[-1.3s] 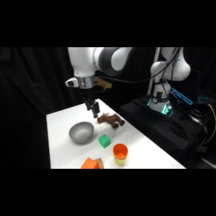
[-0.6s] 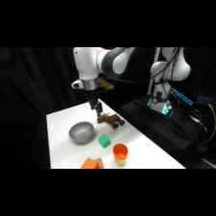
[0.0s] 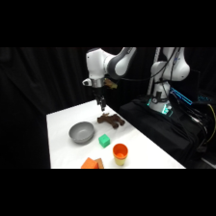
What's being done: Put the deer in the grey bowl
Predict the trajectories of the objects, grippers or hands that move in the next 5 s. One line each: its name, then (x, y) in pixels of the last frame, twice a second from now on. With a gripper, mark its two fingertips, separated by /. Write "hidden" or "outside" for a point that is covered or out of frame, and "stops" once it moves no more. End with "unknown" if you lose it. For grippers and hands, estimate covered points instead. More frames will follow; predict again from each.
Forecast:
brown plush deer: (111, 120) (111, 120) (111, 120) (111, 120) (110, 120) (109, 120) (105, 115) (100, 110) (88, 109) (79, 115) (75, 123)
robot gripper: (103, 111)/(99, 104) (106, 112)/(102, 105) (108, 116)/(105, 110) (110, 120)/(107, 115) (109, 121)/(107, 117) (107, 121)/(107, 118) (103, 116)/(102, 113) (98, 111)/(97, 108) (87, 110)/(86, 107) (78, 116)/(77, 113) (73, 122)/(72, 118)

